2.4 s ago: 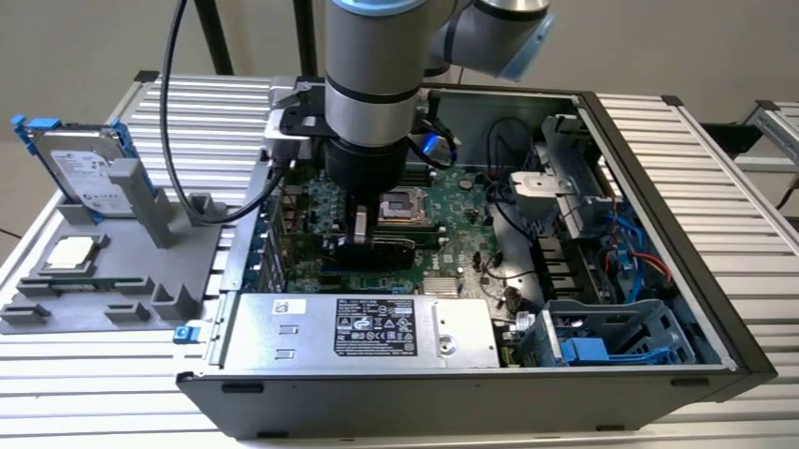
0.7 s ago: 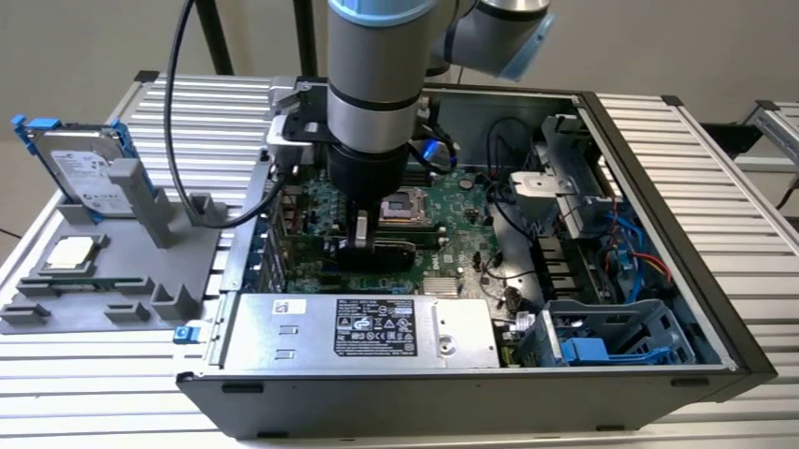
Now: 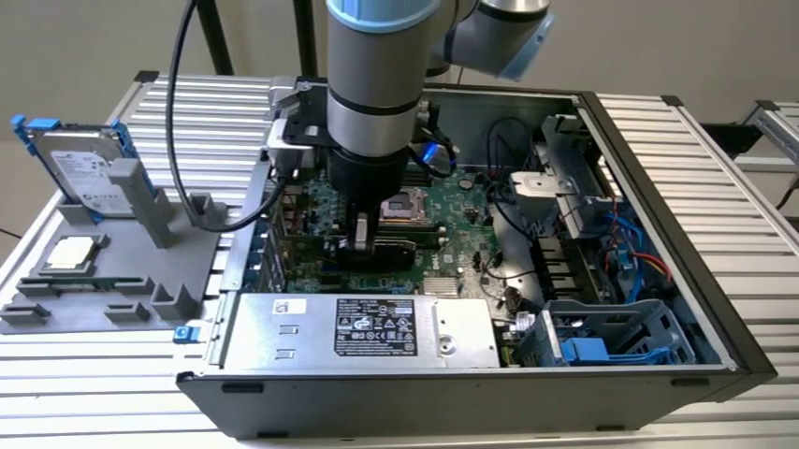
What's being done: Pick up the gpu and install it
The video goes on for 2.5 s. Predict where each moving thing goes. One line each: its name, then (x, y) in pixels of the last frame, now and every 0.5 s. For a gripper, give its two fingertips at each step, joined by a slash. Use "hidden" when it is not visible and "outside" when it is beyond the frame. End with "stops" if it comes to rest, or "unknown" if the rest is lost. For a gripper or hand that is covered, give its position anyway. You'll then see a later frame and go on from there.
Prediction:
gripper: (364, 236)/(362, 266) (365, 220)/(361, 277) (365, 210)/(361, 267) (365, 199)/(362, 257) (363, 233)/(363, 233) (363, 233)/(363, 233)

